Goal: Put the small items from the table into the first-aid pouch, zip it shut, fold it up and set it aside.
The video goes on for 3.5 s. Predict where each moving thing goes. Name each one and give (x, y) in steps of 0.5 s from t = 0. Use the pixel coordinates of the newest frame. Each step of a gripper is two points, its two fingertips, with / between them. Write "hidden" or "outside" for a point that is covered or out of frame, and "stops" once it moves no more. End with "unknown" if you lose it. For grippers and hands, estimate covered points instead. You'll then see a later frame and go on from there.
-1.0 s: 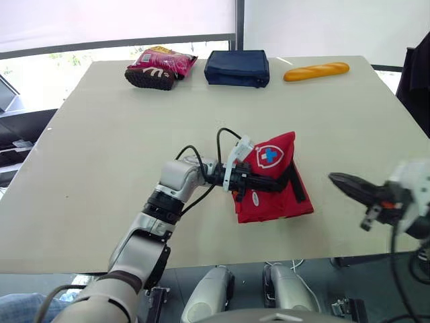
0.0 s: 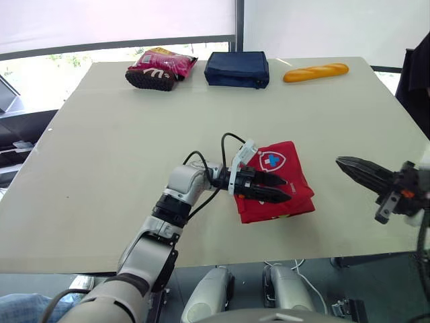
red first-aid pouch: (274, 183) (271, 183) (268, 181) (268, 181) (267, 182) (266, 182) (255, 172) (356, 124)
left gripper: (288, 182)/(292, 198) (276, 181)/(278, 200) (234, 166)/(234, 192) (219, 156)/(221, 185) (214, 149)/(218, 181) (204, 145)/(207, 181) (200, 146)/(204, 183) (212, 114)/(222, 153)
right gripper: (338, 158)/(336, 161) (307, 185)/(305, 188) (305, 184)/(304, 187) (293, 170)/(292, 172) (284, 156)/(282, 159) (299, 173)/(286, 185) (275, 172)/(271, 173) (363, 131)/(359, 132)

